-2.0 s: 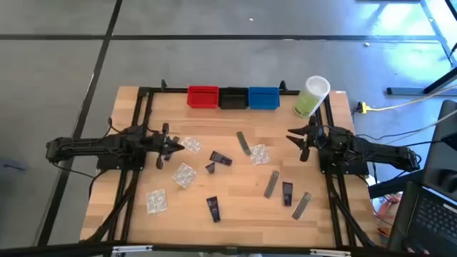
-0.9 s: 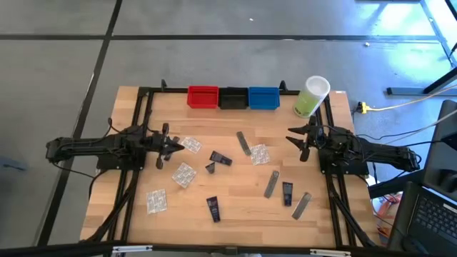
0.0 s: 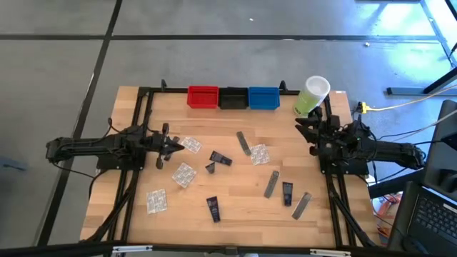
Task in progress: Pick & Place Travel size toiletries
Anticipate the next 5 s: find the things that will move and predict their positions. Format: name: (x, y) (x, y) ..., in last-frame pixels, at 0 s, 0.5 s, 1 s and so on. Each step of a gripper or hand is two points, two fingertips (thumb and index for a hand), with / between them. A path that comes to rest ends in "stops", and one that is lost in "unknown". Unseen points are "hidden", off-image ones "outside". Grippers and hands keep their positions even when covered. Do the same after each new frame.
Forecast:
robot's left gripper: (185, 148)/(185, 149) (185, 148)/(185, 149) (185, 148)/(185, 149) (185, 147)/(185, 147) (182, 144)/(182, 144) (189, 145)/(187, 152) (200, 148)/(198, 156) (209, 147)/(209, 154) (214, 160)/(213, 166) (209, 160)/(210, 166) (209, 165)/(210, 170)
robot's right gripper: (295, 125)/(295, 119) (269, 139)/(268, 136) (270, 161)/(270, 161) (271, 160)/(271, 159) (276, 153)/(276, 152) (288, 139)/(288, 139) (300, 133)/(300, 133) (304, 127)/(304, 124) stops

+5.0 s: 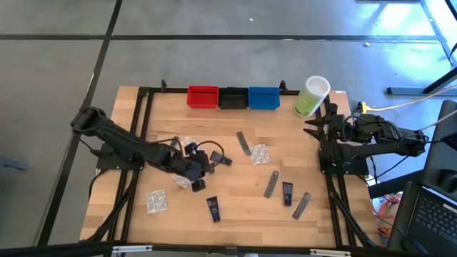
small dark toiletry tube: (211, 168) (211, 168) (211, 168) (211, 168) (211, 166) (211, 165) (214, 130) (214, 100) (212, 89) stops
robot's left gripper: (209, 165)/(210, 170) (210, 164)/(211, 168) (209, 162)/(210, 166) (209, 164)/(210, 166) (209, 165)/(210, 166) (210, 162)/(210, 162) (210, 127)/(210, 127) (208, 95)/(208, 95) (209, 82)/(209, 82) (209, 82)/(209, 82) (210, 91)/(210, 91)

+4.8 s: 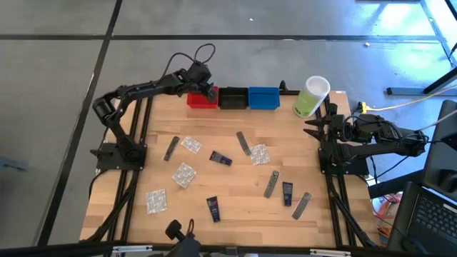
robot's left gripper: (210, 88)/(210, 88) (211, 91)/(211, 91) (210, 90)/(210, 90) (210, 91)/(210, 91) (209, 90)/(212, 91) (208, 89)/(212, 92) (206, 84)/(210, 87) (205, 86)/(208, 90) (202, 105)/(205, 109) (201, 127)/(203, 131) (203, 141)/(204, 146)

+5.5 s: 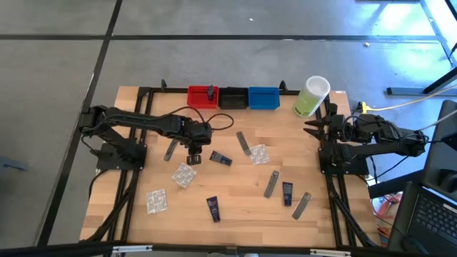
silver foil blister pack: (184, 175) (184, 175) (184, 175) (184, 175) (184, 175) (184, 175) (185, 175) (186, 175) (189, 174) (204, 160) (223, 140)
robot's left gripper: (201, 147)/(201, 151) (199, 147)/(199, 151) (196, 164)/(196, 168) (195, 170)/(195, 176) (195, 169)/(196, 177) (194, 170)/(195, 178) (194, 171)/(195, 176) (195, 172)/(195, 173) (198, 172)/(198, 172) (215, 160)/(215, 160) (240, 143)/(240, 143)

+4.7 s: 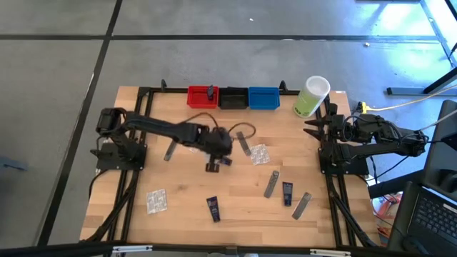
silver foil blister pack: (213, 153) (229, 132) (231, 106) (236, 91) (233, 95) (231, 98) (234, 99) (234, 99) (234, 99) hidden hidden
human hand: outside outside outside outside (218, 241)/(217, 229) (220, 239)/(219, 226) (224, 239)/(228, 228) (224, 240)/(227, 227) (225, 248)/(228, 237) outside outside
robot's left gripper: (227, 154)/(227, 154) (243, 132)/(243, 132) (242, 104)/(242, 104) (246, 89)/(246, 89) (242, 93)/(242, 93) (240, 99)/(240, 99) (242, 102)/(242, 102) (242, 100)/(241, 103) (244, 94)/(242, 98) (244, 115)/(243, 117) (236, 117)/(236, 118)

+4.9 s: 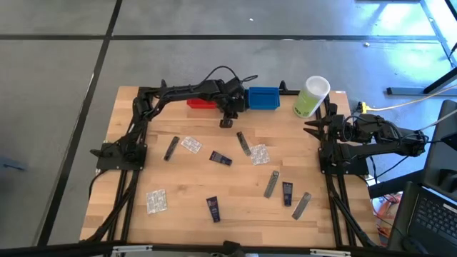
robot's left gripper: (237, 118)/(237, 119) (236, 112)/(236, 113) (234, 109)/(234, 109) (239, 116)/(239, 117) (239, 139)/(239, 140) (243, 156)/(242, 157) (241, 163)/(241, 164) (214, 141)/(214, 141) (196, 131)/(196, 131) stops
robot's right gripper: (303, 129)/(304, 123) (303, 129)/(304, 123) (303, 130)/(304, 123) (303, 130)/(304, 122) (303, 130)/(304, 123) (304, 128)/(305, 122) (303, 127)/(304, 122) (286, 135)/(286, 133) (277, 149)/(277, 149) (280, 168)/(280, 168) (278, 176)/(278, 176)

